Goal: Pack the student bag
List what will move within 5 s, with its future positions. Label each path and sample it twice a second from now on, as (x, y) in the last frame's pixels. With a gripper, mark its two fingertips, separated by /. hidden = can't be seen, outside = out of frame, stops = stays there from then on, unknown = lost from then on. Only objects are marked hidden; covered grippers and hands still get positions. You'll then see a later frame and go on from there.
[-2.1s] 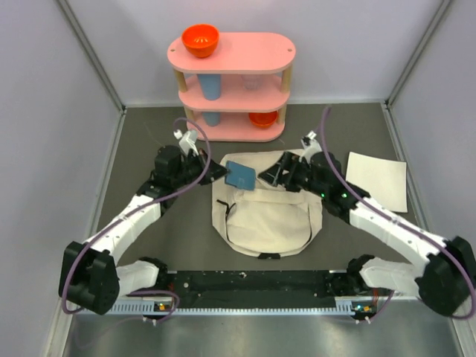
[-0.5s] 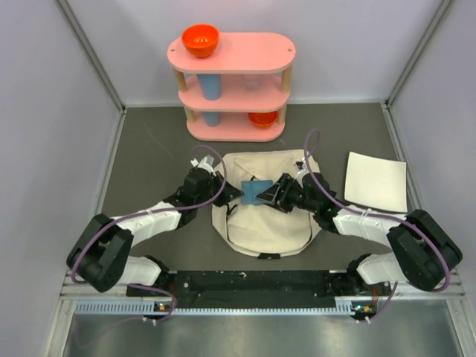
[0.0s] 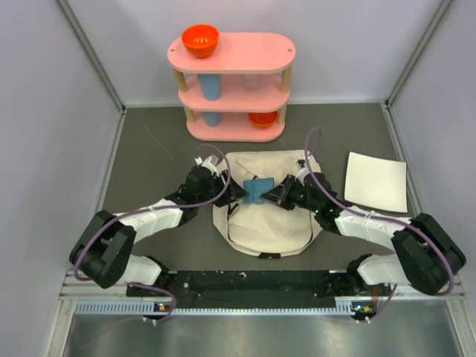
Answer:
blue wallet: (259, 190) (311, 178) (335, 188) (335, 189) (319, 192) (295, 198) (276, 200) (270, 192) (268, 188) (264, 187) (264, 185)
cream backpack: (268, 203) (268, 203) (268, 203) (268, 203) (269, 203) (269, 203) (268, 201) (265, 199) (264, 199) (260, 196) (259, 195)
robot's left gripper: (238, 197)/(248, 193) (242, 146)/(262, 149) (258, 179)/(277, 181) (264, 178)/(282, 177) (270, 178)/(270, 178) (270, 170)/(270, 170) (270, 168)/(270, 168) (268, 168)/(268, 168) (267, 168)/(267, 168) (264, 167)/(264, 167) (264, 171)/(264, 171)
robot's right gripper: (262, 195)/(262, 195) (312, 186)/(312, 186) (335, 196)/(336, 196) (336, 196)/(336, 196) (318, 195)/(319, 195) (292, 200)/(292, 201) (279, 205)/(279, 206) (275, 196)/(275, 197) (267, 195)/(267, 195) (259, 189)/(259, 189) (266, 192)/(266, 193)

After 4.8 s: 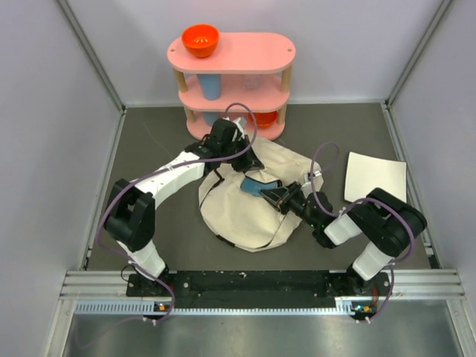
blue wallet: (260, 186) (272, 182) (271, 182) hidden hidden (257, 180) (256, 181) hidden hidden hidden hidden
robot's left gripper: (264, 167)/(264, 167) (261, 174)/(261, 174) (266, 175)/(266, 175) (255, 172)/(255, 172) (254, 172)/(254, 172) (247, 176)/(252, 173) (222, 174)/(233, 170) (208, 205)/(220, 200) (219, 204)/(228, 196) (223, 201)/(228, 195) (226, 197)/(226, 197)
robot's right gripper: (261, 190)/(261, 190) (275, 186)/(275, 187) (270, 187)/(271, 188) (261, 184)/(261, 185) (251, 175)/(251, 175) (247, 176)/(253, 180) (261, 183)/(264, 184) (248, 175)/(250, 177) (263, 186)/(272, 188) (252, 179)/(262, 178) (236, 186)/(245, 182)

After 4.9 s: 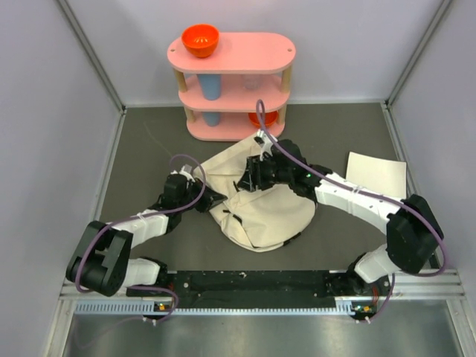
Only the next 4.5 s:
cream backpack: (256, 193) (257, 192) (257, 192) (252, 192) (246, 191) (245, 192) (242, 193) (244, 195) (246, 197) (248, 199)
robot's left gripper: (226, 197)/(226, 197) (225, 194)/(225, 194) (226, 194)/(226, 194) (221, 193)/(221, 193) (212, 195)/(212, 195) (209, 194)/(209, 194) (204, 197)/(204, 197) (205, 187)/(208, 186) (218, 187)/(226, 186) (180, 170)/(204, 166)
robot's right gripper: (238, 185)/(247, 182) (233, 191)/(241, 188) (236, 188)/(236, 188) (247, 179)/(247, 179) (268, 169)/(268, 169) (279, 170)/(279, 170) (287, 172)/(287, 172) (274, 182)/(292, 187) (274, 203)/(291, 207) (297, 170)/(319, 177)

